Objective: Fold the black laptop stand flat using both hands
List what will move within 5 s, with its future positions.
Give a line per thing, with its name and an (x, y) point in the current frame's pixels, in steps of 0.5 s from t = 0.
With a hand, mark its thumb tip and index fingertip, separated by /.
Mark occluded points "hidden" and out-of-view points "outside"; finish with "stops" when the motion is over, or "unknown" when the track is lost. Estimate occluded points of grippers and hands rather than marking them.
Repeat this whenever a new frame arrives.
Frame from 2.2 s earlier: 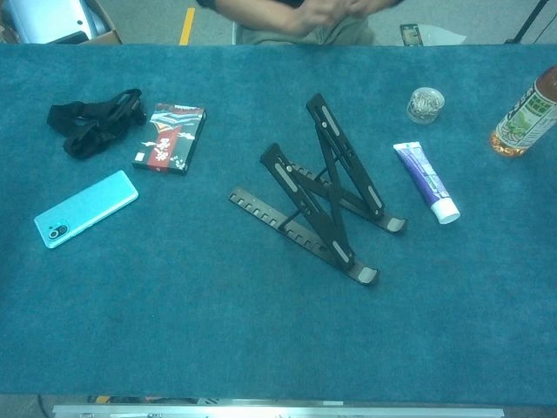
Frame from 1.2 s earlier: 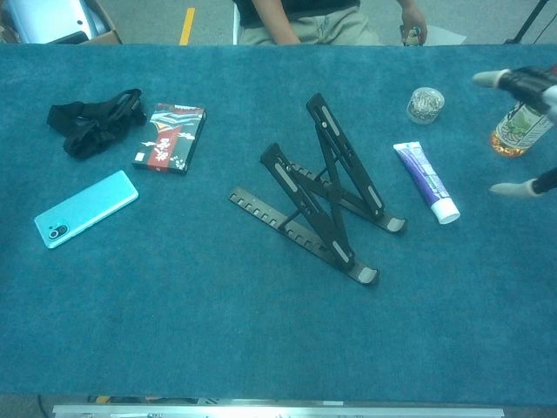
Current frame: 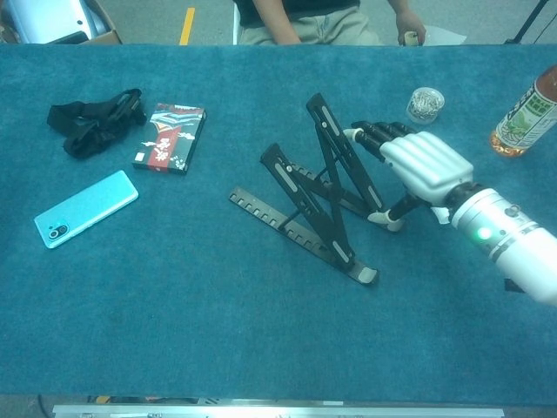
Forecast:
black laptop stand: (320, 195) (319, 191) (318, 176) (318, 165) (318, 162) (318, 162) (318, 164) (323, 173) (332, 181) stops
small black phone: (412, 39) (422, 25) (425, 18) (419, 27) (411, 37) (409, 38) (409, 37) (408, 34) stops
right robot hand: (369, 218)/(346, 133) (360, 214)/(343, 132) (355, 189)/(335, 109) (350, 174)/(327, 90) (343, 170)/(317, 74) (319, 180)/(289, 74) (292, 199)/(261, 99) (293, 205)/(261, 117) (312, 205)/(271, 118) (319, 202)/(269, 97) (318, 201)/(276, 85)
human hand on the right: (401, 42)/(420, 44) (411, 27)/(428, 26) (415, 17)/(429, 21) (407, 25)/(424, 29) (398, 35)/(418, 40) (397, 37)/(418, 41) (407, 26)/(424, 29) (423, 7)/(433, 10) outside outside outside

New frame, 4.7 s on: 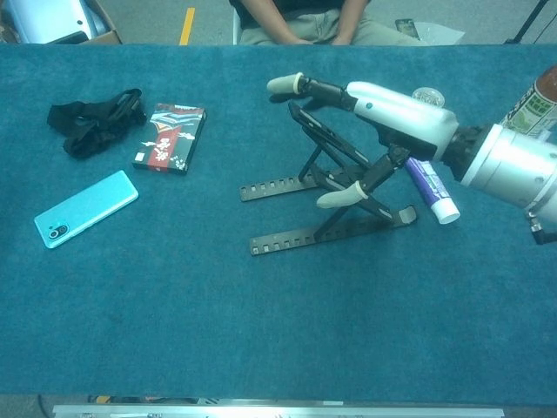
black laptop stand: (334, 183) (334, 183) (337, 180) (359, 173) (379, 168) (385, 168) stops
right robot hand: (318, 203)/(268, 86) (319, 199)/(281, 84) (317, 187)/(285, 87) (372, 160)/(354, 53) (425, 145)/(423, 32) (439, 146)/(441, 28) (390, 176)/(373, 56) (336, 234)/(296, 127) (351, 275)/(313, 186) (374, 268)/(345, 185) (336, 257)/(310, 168)

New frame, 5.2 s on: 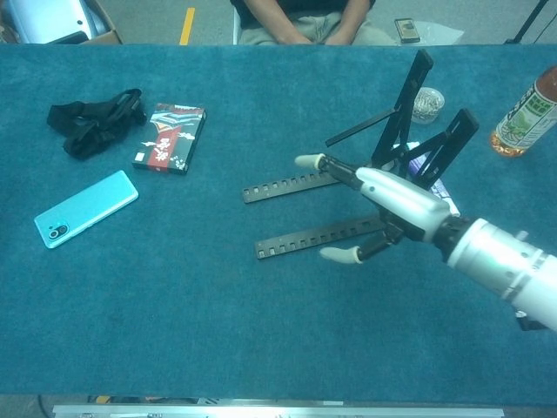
black laptop stand: (385, 169) (385, 169) (385, 169) (389, 170) (394, 170) (391, 172) (391, 172) (391, 172) (391, 172) (387, 173) (364, 185)
right robot hand: (321, 253)/(296, 161) (294, 212)/(287, 123) (308, 191)/(309, 107) (321, 191)/(324, 114) (326, 197)/(330, 123) (321, 199)/(326, 125) (301, 216)/(287, 126) (341, 194)/(314, 73) (416, 169)/(399, 46) (414, 178)/(397, 64) (367, 213)/(336, 97)

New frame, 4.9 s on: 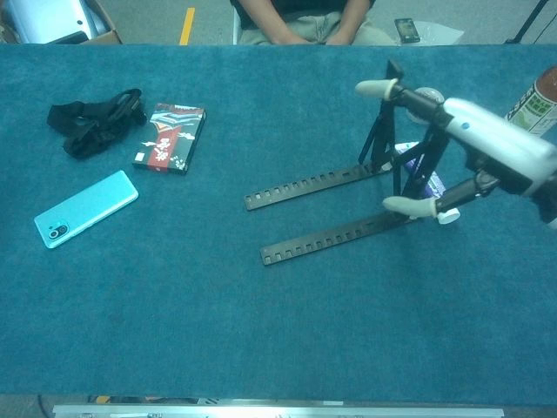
black laptop stand: (373, 179) (327, 212) (327, 212) (327, 212) (327, 212) (326, 210) (324, 206) (318, 192) (314, 181) stops
right robot hand: (384, 203)/(357, 88) (302, 253)/(251, 132) (348, 241)/(301, 139) (389, 241)/(342, 154) (383, 243)/(334, 170) (348, 244)/(299, 177) (314, 247)/(267, 181) (285, 230)/(241, 163) (271, 205)/(238, 133) (289, 183)/(273, 108) (329, 169)/(325, 102)

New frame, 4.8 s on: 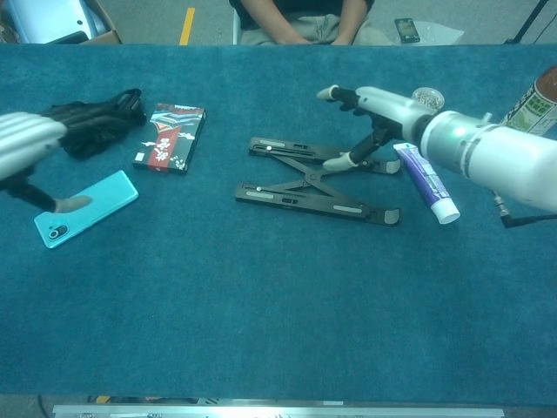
black laptop stand: (314, 180) (314, 180) (304, 188) (292, 196) (277, 203) (257, 212) (248, 217) (246, 218) (244, 219) (240, 220) (236, 219)
right robot hand: (324, 165)/(318, 95) (338, 173)/(335, 111) (328, 188)/(327, 130) (317, 201)/(317, 147) (302, 208)/(302, 154) (278, 221)/(277, 165) (267, 226)/(266, 171) (264, 226)/(263, 172) (262, 228)/(260, 174) (259, 230)/(258, 176) (249, 237)/(248, 182)
left robot hand: (90, 199)/(124, 124) (147, 206)/(185, 139) (145, 211)/(183, 145) (144, 219)/(183, 153) (156, 237)/(197, 172) (173, 237)/(212, 173) (184, 237)/(222, 175) (190, 239)/(228, 178) (196, 241)/(233, 181) (202, 239)/(238, 179) (208, 238)/(243, 177)

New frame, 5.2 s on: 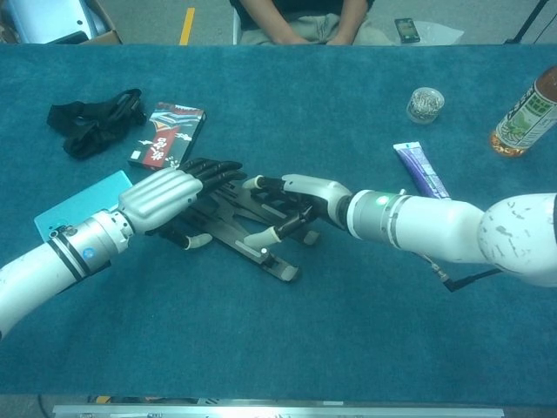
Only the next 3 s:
right robot hand: (245, 240)/(243, 185) (232, 256)/(228, 197) (229, 258)/(224, 198) (276, 216)/(268, 148) (357, 172)/(350, 91) (439, 157)/(442, 60) (480, 160)/(490, 55)
left robot hand: (211, 237)/(245, 176) (213, 236)/(248, 174) (211, 234)/(246, 172) (169, 208)/(200, 142) (89, 172)/(103, 97) (35, 152)/(36, 71) outside

